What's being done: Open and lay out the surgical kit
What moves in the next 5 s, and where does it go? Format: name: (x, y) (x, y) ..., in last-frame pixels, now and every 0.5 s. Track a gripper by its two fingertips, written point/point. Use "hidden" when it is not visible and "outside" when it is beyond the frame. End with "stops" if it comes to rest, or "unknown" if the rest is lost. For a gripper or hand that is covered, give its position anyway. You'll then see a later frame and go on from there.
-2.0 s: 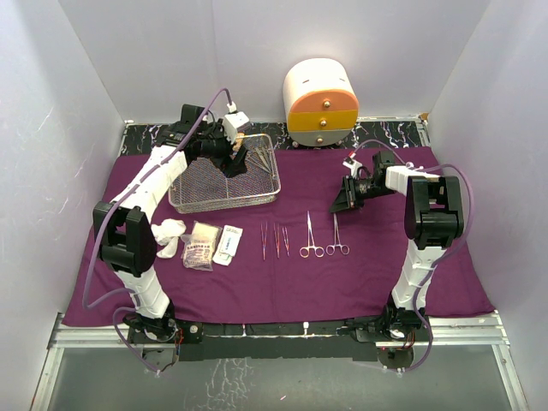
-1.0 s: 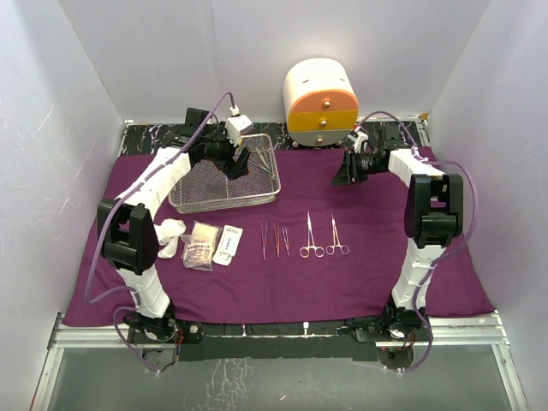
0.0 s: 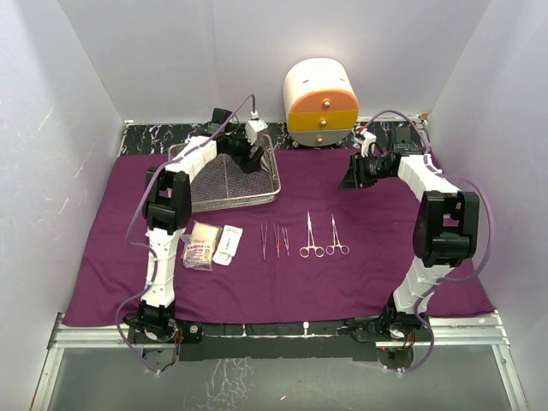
long steel ring-handled forceps: hidden hidden (255, 168) (252, 171) (247, 175) (244, 179) stops
robot's left gripper: (251, 155)/(262, 170) (256, 156)/(266, 170) (256, 162)/(263, 173) (253, 167)/(256, 174) (248, 174)/(249, 177) (243, 180)/(244, 183) (244, 182)/(245, 184) (256, 178)/(259, 186) (258, 182)/(259, 186) (257, 182)/(258, 184) (256, 180)/(256, 181)

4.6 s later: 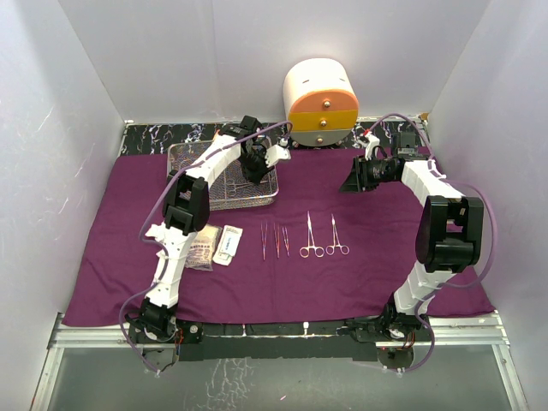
robot's left gripper: (257, 182)/(258, 184) (255, 179)/(255, 180) (252, 173)/(253, 174) (253, 174)/(254, 176) (252, 175)/(252, 177) (248, 172)/(249, 173) (242, 168)/(246, 176) (240, 170)/(244, 181) (247, 176)/(250, 187) (248, 179)/(249, 186) (248, 181)/(248, 183)
robot's right gripper: (339, 190)/(345, 188) (339, 188)/(343, 187) (332, 186)/(336, 185) (298, 178)/(302, 177) (268, 171)/(272, 171) (261, 170)/(265, 169) (264, 170)/(268, 170) (282, 164)/(286, 163) (296, 171)/(300, 170) stops

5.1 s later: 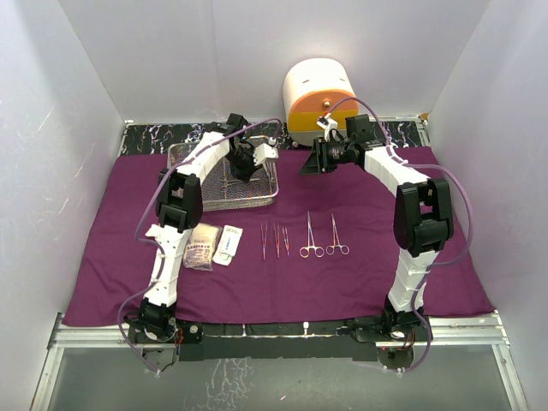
robot's right gripper: (299, 173)/(303, 172) (290, 171)/(293, 171) (264, 171)/(268, 170) (256, 170)/(261, 169) (249, 173)/(256, 172) (254, 170)/(261, 169) (292, 137)/(299, 137) (308, 155)/(314, 156) (313, 157)/(319, 158) (315, 156)/(321, 157) (304, 155)/(309, 156)

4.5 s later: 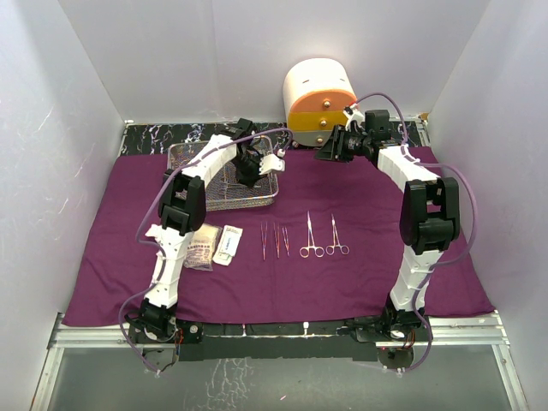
long steel ring-handled forceps: (236, 185) (233, 183) (230, 181) (227, 180) (226, 179) (226, 179) (226, 179) (227, 180) (227, 180) (229, 180) (234, 174)
robot's left gripper: (252, 187)/(252, 189) (250, 184)/(251, 185) (243, 178)/(244, 179) (242, 176)/(243, 177) (243, 174)/(243, 175) (243, 174)/(243, 175) (243, 175)/(243, 176) (243, 175)/(243, 177) (243, 175)/(243, 177) (241, 173)/(243, 177) (235, 155)/(239, 166)
robot's right gripper: (315, 156)/(321, 157) (302, 155)/(308, 156) (263, 167)/(268, 166) (251, 168)/(256, 168) (246, 172)/(252, 172) (246, 172)/(252, 171) (244, 173)/(249, 173) (245, 175)/(248, 175) (245, 175)/(246, 174) (243, 175)/(244, 174) (245, 166)/(246, 166)

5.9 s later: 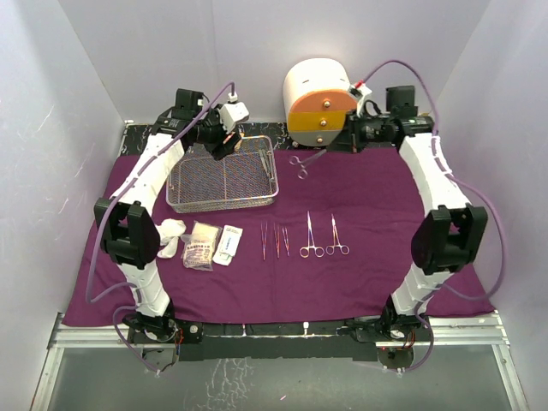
long steel ring-handled forceps: (307, 163) (354, 225) (371, 237) (368, 241) (367, 239) (366, 240) (365, 240) stops
robot's left gripper: (226, 135)/(235, 151) (245, 152)/(252, 169) (248, 154)/(255, 171) (248, 156)/(255, 172) (250, 157)/(256, 173) (249, 157)/(255, 174) (249, 158)/(255, 175) (249, 158)/(255, 175) (250, 159)/(256, 176) (237, 152)/(250, 167) (239, 159)/(256, 167)
robot's right gripper: (325, 149)/(326, 148) (364, 206)/(365, 205) (376, 220)/(378, 219) (374, 223)/(375, 222) (372, 222)/(374, 219) (364, 222)/(367, 218) (356, 219)/(359, 216) (352, 217)/(355, 215) (353, 208)/(358, 206) (350, 174)/(359, 170) (345, 177)/(354, 175)

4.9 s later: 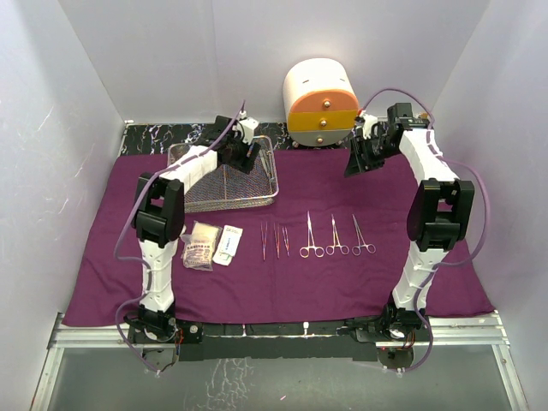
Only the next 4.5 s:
robot's left gripper: (237, 159)/(253, 168) (246, 160)/(265, 167) (249, 163)/(268, 169) (251, 163)/(270, 168) (251, 165)/(267, 170) (253, 166)/(262, 169) (253, 169)/(260, 172) (255, 173)/(258, 174) (255, 176)/(256, 177) (247, 181)/(248, 182)

